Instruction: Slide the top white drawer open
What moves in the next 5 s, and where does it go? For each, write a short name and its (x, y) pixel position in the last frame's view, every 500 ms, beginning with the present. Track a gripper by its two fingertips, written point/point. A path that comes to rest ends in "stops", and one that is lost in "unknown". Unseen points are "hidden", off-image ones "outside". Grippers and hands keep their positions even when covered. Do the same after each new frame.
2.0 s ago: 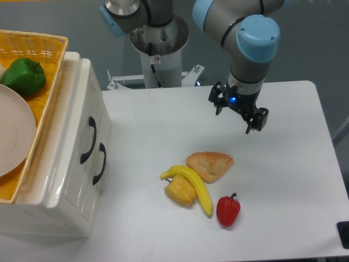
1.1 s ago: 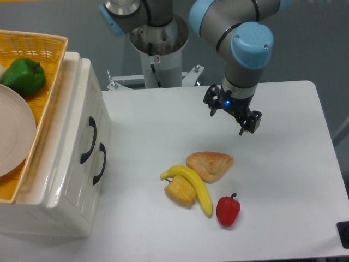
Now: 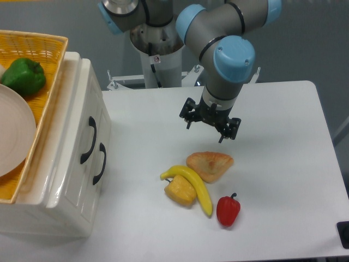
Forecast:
gripper: (219, 138)/(189, 126) (202, 146)/(172, 137) (192, 146)/(160, 140) (178, 145)/(146, 143) (165, 142)/(133, 139) (147, 143)/(114, 138) (139, 142)/(107, 137) (137, 143)/(105, 139) (129, 144)/(97, 140) (128, 144)/(95, 140) (125, 145)/(93, 140)

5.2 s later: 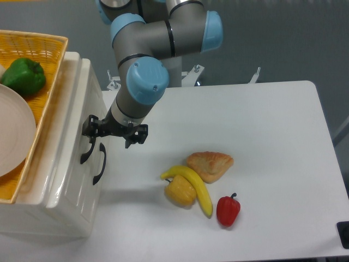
white drawer with black handle: (39, 138) (39, 138) (39, 138) (39, 138) (39, 138) (39, 138) (43, 138) (46, 139) (50, 139) (53, 140) (57, 140)
gripper: (125, 145)/(92, 140) (125, 146)/(93, 141) (123, 146)/(91, 141) (123, 146)/(91, 141) (124, 146)/(91, 142) (124, 147)/(92, 142) (128, 148)/(96, 143) (130, 150)/(98, 146) (135, 151)/(103, 148) (139, 152)/(107, 148) (140, 152)/(108, 149)

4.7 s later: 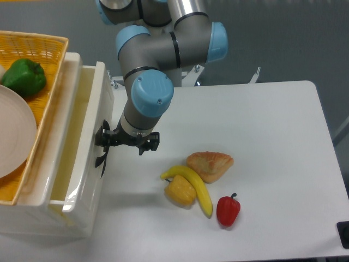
white drawer with black handle: (54, 140) (58, 140) (63, 140) (70, 139) (79, 139) (87, 139) (92, 139) (96, 139) (98, 140) (102, 140) (106, 140)
gripper: (139, 152)/(107, 149) (142, 152)/(109, 149) (147, 152)/(115, 149) (156, 151)/(124, 148) (165, 151)/(133, 148) (173, 151)/(141, 148) (180, 150)/(148, 148) (181, 150)/(149, 148) (182, 151)/(150, 149) (186, 150)/(155, 149) (190, 150)/(160, 149)

